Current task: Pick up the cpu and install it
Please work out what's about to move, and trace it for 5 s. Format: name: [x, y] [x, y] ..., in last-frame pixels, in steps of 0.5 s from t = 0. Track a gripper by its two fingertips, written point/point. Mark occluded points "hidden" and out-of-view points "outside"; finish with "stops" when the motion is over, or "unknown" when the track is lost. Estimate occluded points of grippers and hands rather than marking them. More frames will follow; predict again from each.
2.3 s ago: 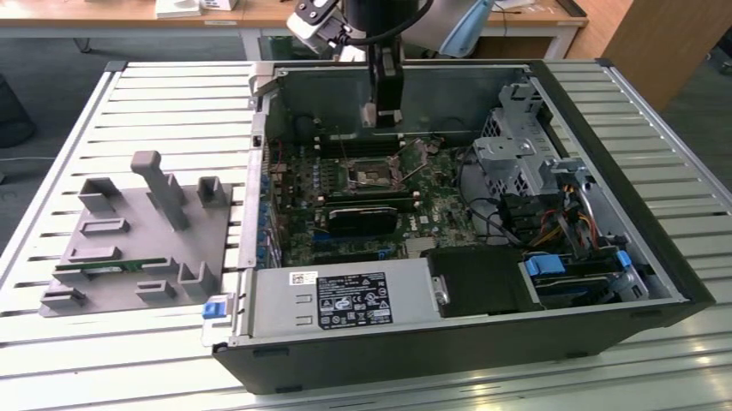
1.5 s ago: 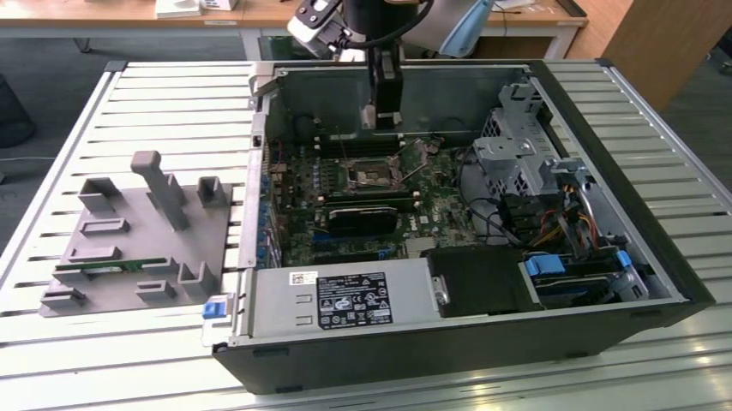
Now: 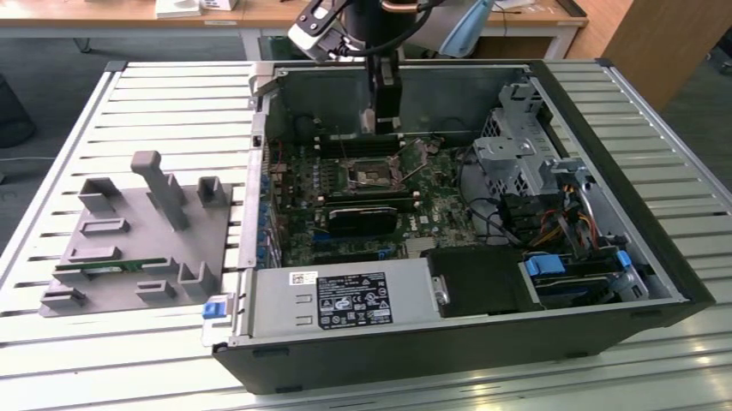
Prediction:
silver square CPU: [381, 120] [380, 122] [380, 123] [380, 123] [380, 124] [379, 127] [379, 129] [379, 131] stops

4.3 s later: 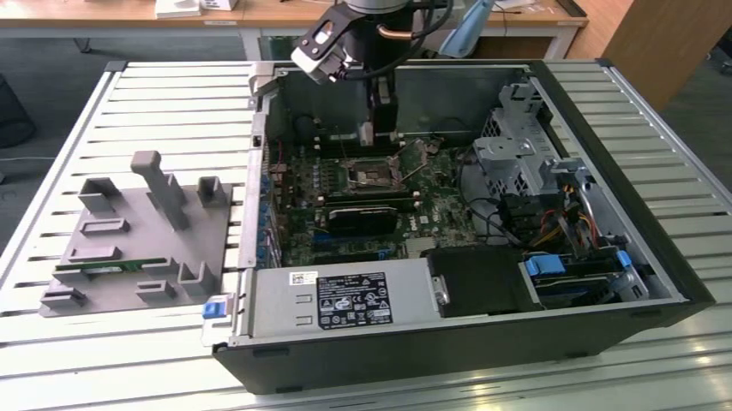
silver square CPU: [377, 134] [377, 135] [377, 137] [377, 139] [377, 142] [377, 144] [376, 146] [375, 148] [374, 152] [374, 155] [374, 158]
gripper: [381, 151]/[377, 130] [381, 153]/[377, 131] [381, 154]/[377, 133] [380, 155]/[377, 134] [380, 156]/[376, 135] [381, 159]/[377, 138] [380, 162]/[376, 142] [379, 165]/[375, 145] [378, 170]/[374, 149] [378, 173]/[373, 153] [377, 176]/[373, 156]

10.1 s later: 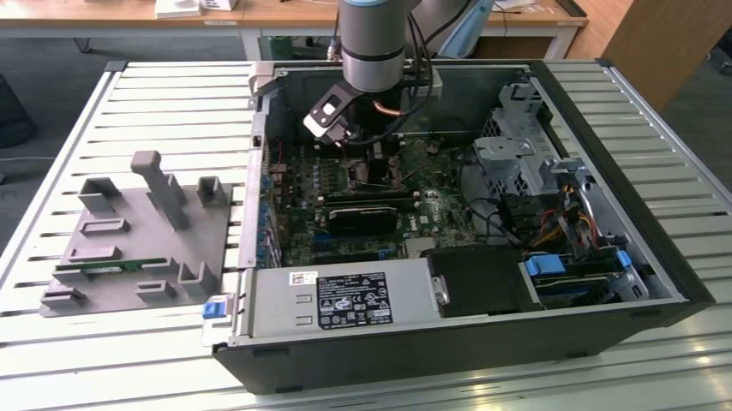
gripper: [374, 189]/[371, 169] [374, 189]/[371, 170] [374, 190]/[371, 170] [374, 190]/[371, 170] [374, 190]/[371, 170] [374, 191]/[370, 169] [374, 191]/[370, 168] [374, 187]/[371, 168] [374, 182]/[371, 171] [373, 177]/[372, 173] [373, 173]/[373, 173]

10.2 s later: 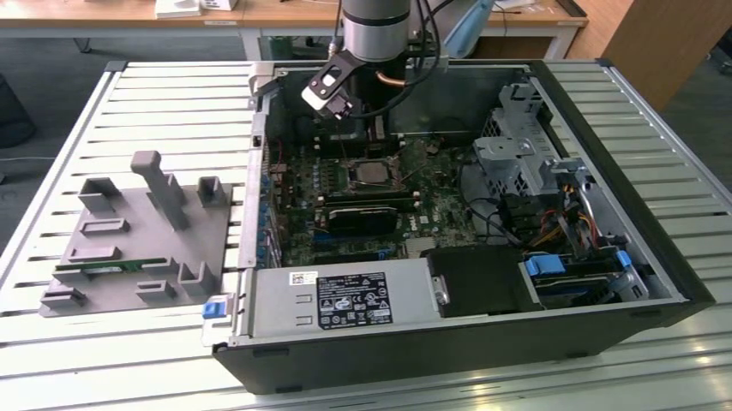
gripper: [374, 162]/[374, 162] [374, 162]/[374, 162] [374, 161]/[374, 161] [374, 160]/[374, 159] [374, 157]/[374, 157] [375, 154]/[375, 153] [375, 149]/[375, 148] [376, 143]/[376, 143] [377, 142]/[377, 142] [389, 142]/[389, 142] [399, 142]/[399, 141]

